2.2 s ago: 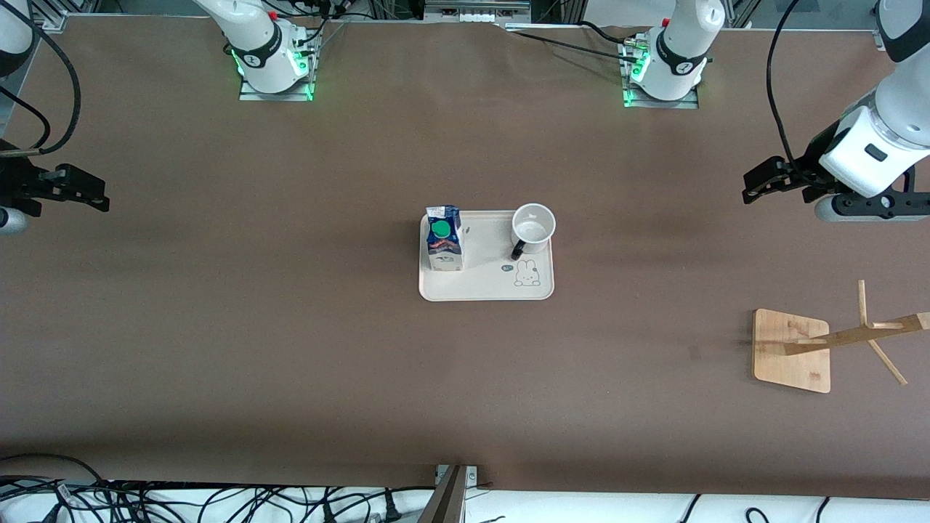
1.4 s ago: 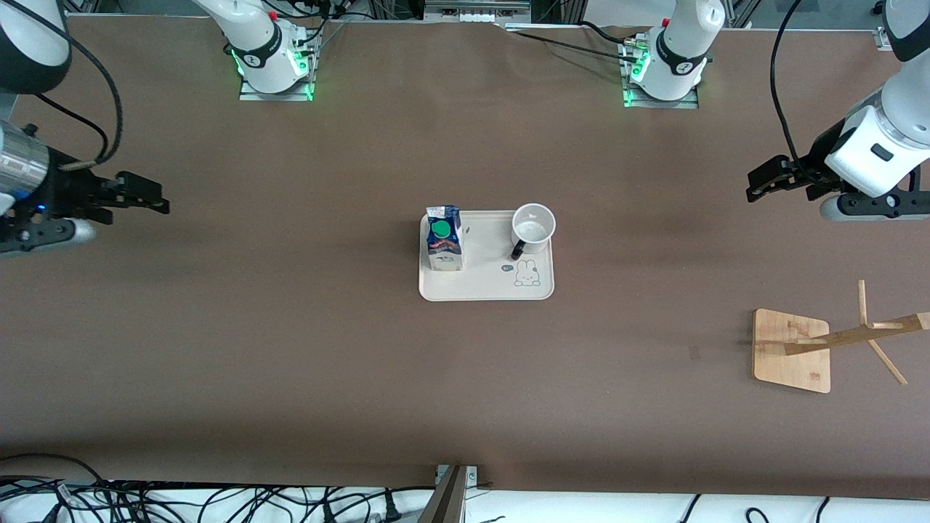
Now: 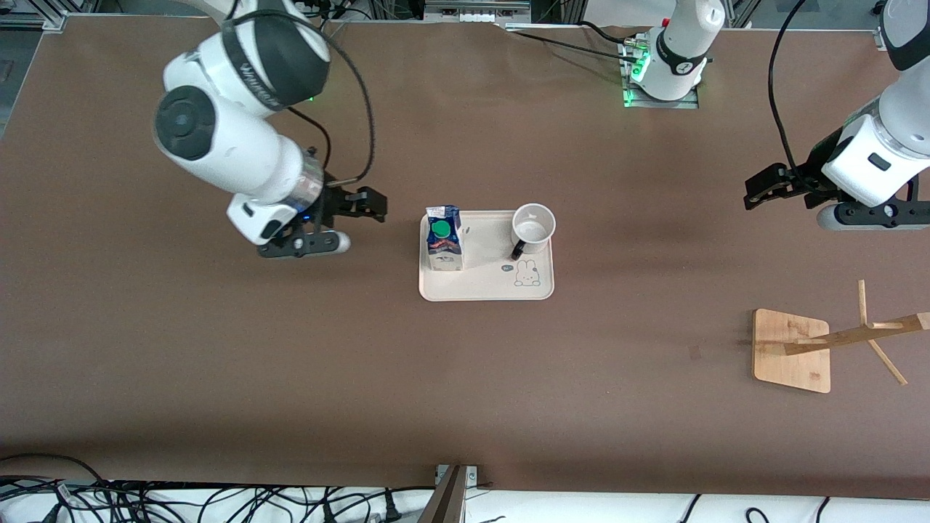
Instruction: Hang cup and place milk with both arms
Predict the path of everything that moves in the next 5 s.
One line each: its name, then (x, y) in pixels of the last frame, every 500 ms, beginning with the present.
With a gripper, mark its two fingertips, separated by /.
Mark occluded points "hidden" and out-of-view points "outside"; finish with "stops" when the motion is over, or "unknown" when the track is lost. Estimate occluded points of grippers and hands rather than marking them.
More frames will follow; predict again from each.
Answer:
blue and white milk carton: (445, 238) (445, 238) (445, 238) (445, 238) (444, 239) (441, 239) (441, 240) (432, 232) (380, 225) (294, 227) (212, 230)
robot's left gripper: (748, 204)/(804, 203) (748, 203)/(804, 202) (749, 203)/(804, 202) (749, 203)/(804, 202) (749, 203)/(804, 202) (749, 203)/(804, 202) (749, 203)/(804, 202) (749, 203)/(804, 202) (719, 204)/(772, 206) (655, 216)/(703, 225) (555, 195)/(596, 215)
robot's right gripper: (334, 223)/(381, 218) (386, 219)/(432, 216) (412, 220)/(456, 216) (425, 227)/(468, 222) (419, 234)/(461, 231) (415, 239)/(453, 237) (428, 236)/(451, 235) (429, 231)/(453, 228) (348, 210)/(376, 209) (216, 216)/(245, 213) (177, 224)/(206, 220)

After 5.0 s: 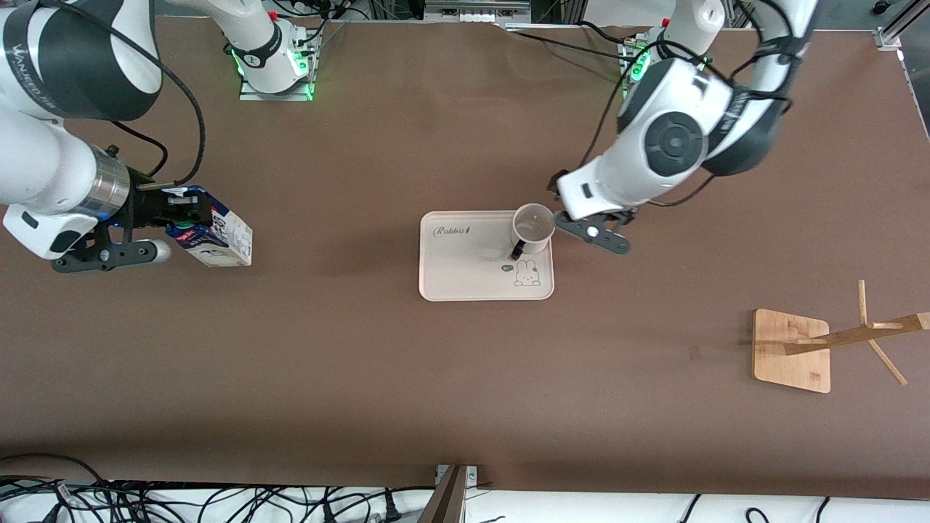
blue and white milk carton: (212, 230) (203, 237) (196, 243) (205, 248) (216, 252) (227, 254) stops
white smiley mug: (532, 228) (532, 228) (532, 228) (535, 231) (556, 244) (636, 275) (745, 291) (815, 302) (848, 306) (861, 308) (860, 321)
robot's left gripper: (561, 196)/(602, 215) (515, 193)/(550, 214) (500, 193)/(531, 214) (513, 205)/(526, 214) (526, 219)/(528, 221) (630, 256)/(633, 257) (740, 272)/(744, 272) (798, 281)/(802, 282) (830, 285)/(834, 286) (848, 285)/(853, 286) (825, 284)/(861, 292)
robot's right gripper: (179, 223)/(208, 220) (175, 235)/(203, 231) (157, 240)/(184, 235) (158, 242)/(184, 238) (189, 251)/(212, 247) (198, 250)/(220, 246) (200, 250)/(223, 246) (177, 253)/(218, 247) (110, 243)/(159, 238) (81, 225)/(134, 218) (62, 212)/(119, 205)

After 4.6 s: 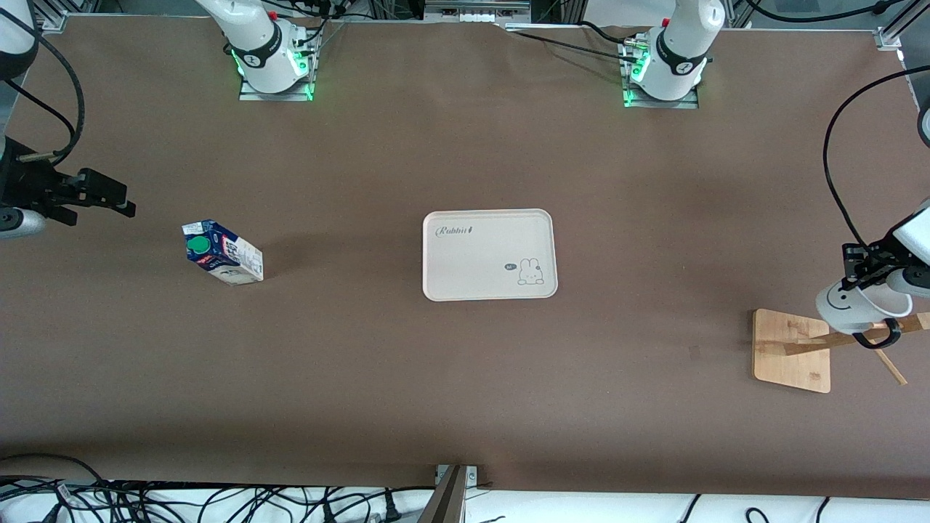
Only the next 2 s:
white smiley mug: (863, 308) (858, 325) (854, 339) stops
robot's left gripper: (845, 286)/(852, 287) (812, 280)/(857, 292) (773, 196)/(832, 218) (791, 191)/(848, 208) (780, 191)/(835, 203)
robot's right gripper: (77, 220)/(130, 212) (55, 210)/(113, 203) (37, 204)/(97, 199) (46, 206)/(105, 201) (51, 200)/(112, 193)

